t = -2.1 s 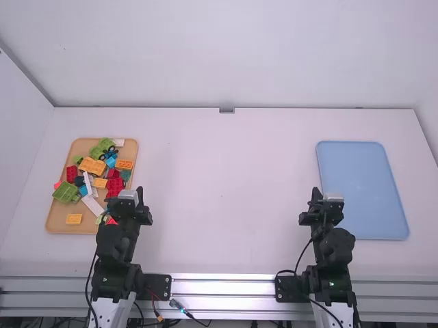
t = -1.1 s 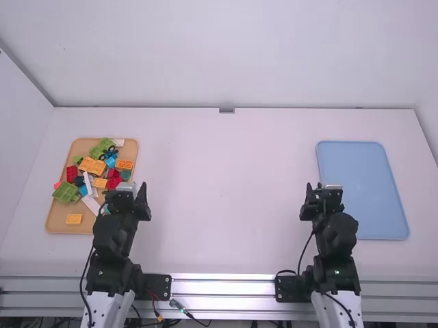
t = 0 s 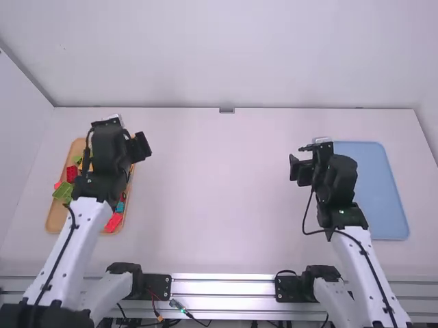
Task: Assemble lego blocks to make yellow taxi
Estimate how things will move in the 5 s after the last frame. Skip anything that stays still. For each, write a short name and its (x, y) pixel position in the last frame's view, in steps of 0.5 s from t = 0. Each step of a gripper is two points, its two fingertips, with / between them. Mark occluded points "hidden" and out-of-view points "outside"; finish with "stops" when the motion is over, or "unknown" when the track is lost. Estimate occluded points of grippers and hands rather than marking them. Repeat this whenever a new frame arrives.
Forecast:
yellow wheeled car base: (92, 167) (92, 167) (92, 167) (92, 167) (92, 167) (91, 164) (90, 161) (127, 163) (192, 175) (210, 187) (216, 198)
robot's left gripper: (113, 144)/(141, 135) (85, 142)/(106, 121) (80, 161)/(94, 138) (88, 170)/(102, 149) (92, 175)/(103, 157) (94, 176)/(102, 164) (92, 172)/(98, 163) (112, 147)/(123, 140) (188, 171)/(195, 181) (212, 195)/(211, 207) (213, 197)/(212, 210)

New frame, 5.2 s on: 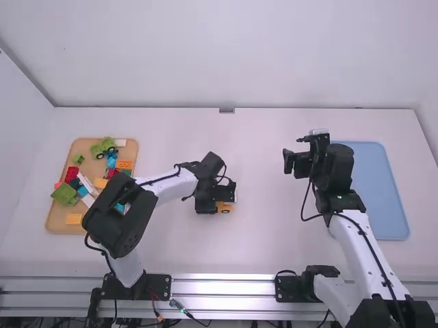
robot's left gripper: (212, 194)/(212, 212) (213, 189)/(213, 214) (158, 140)/(181, 156) (82, 186)/(101, 163) (69, 217)/(82, 189) (70, 227)/(82, 200) (73, 229)/(82, 206) (74, 226)/(80, 211) (76, 225)/(81, 214) (78, 221)/(79, 219) (76, 195)/(79, 191)
robot's right gripper: (283, 150)/(313, 145) (283, 150)/(313, 145) (283, 150)/(313, 145) (283, 150)/(313, 145) (283, 150)/(313, 145) (283, 150)/(313, 145) (283, 150)/(313, 145) (283, 150)/(312, 145) (283, 150)/(312, 145) (282, 150)/(311, 145) (272, 143)/(298, 140)

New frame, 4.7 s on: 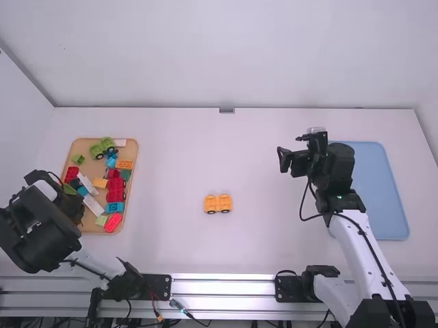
yellow lego brick: hidden (135, 144) (179, 152) (210, 159) (218, 161) (218, 162) (218, 162) (222, 161) (232, 160) (252, 172) (259, 190)
robot's left gripper: (80, 221)/(81, 218) (99, 162)/(103, 159) (183, 153)/(187, 155) (216, 162)/(218, 165) (217, 163)/(218, 166) (217, 165)/(218, 168) (217, 167)/(218, 170) (215, 159)/(220, 176) (198, 168)/(214, 175) (163, 149)/(189, 155) (159, 146)/(180, 162)
robot's right gripper: (277, 148)/(305, 143) (255, 142)/(277, 137) (227, 158)/(235, 141) (216, 166)/(217, 152) (216, 165)/(216, 157) (216, 166)/(216, 157) (216, 165)/(216, 158) (216, 162)/(216, 159) (232, 152)/(235, 151) (248, 166)/(254, 163) (252, 187)/(255, 182)

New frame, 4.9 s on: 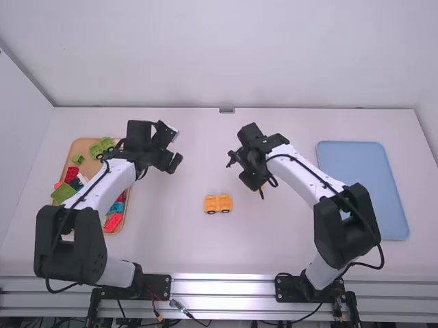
yellow lego brick: (259, 187) (259, 200) (254, 202) (257, 202) (257, 202) (257, 202) (257, 202) (257, 202) (254, 201) (249, 200) (243, 198)
robot's left gripper: (158, 145)/(180, 159) (159, 146)/(176, 164) (160, 146)/(177, 164) (164, 147)/(179, 167) (191, 162)/(197, 188) (207, 179)/(210, 205) (212, 186)/(214, 212) (212, 187)/(214, 212) (212, 187)/(214, 212) (210, 190)/(214, 214) (214, 192)/(217, 216)
robot's right gripper: (251, 184)/(255, 179) (252, 204)/(254, 198) (248, 205)/(249, 199) (248, 211)/(252, 187) (243, 184)/(252, 159) (246, 202)/(256, 177) (249, 209)/(258, 184) (253, 208)/(261, 187) (254, 203)/(257, 195) (253, 201)/(255, 195) (242, 200)/(243, 194)

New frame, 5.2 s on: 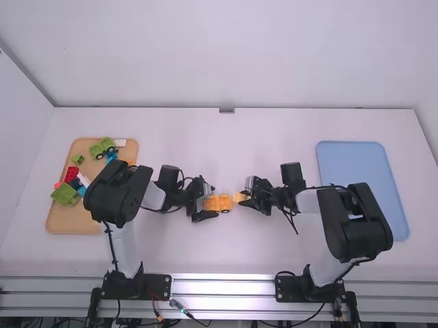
yellow lego brick: (241, 197) (236, 198) (231, 199) (227, 200) (226, 201) stops
robot's left gripper: (215, 190)/(218, 214) (216, 195)/(217, 209) (216, 197)/(217, 211) stops
robot's right gripper: (239, 202)/(240, 195) (233, 203)/(233, 196) (230, 204)/(231, 197) (228, 204)/(228, 197) (225, 205)/(225, 198) stops

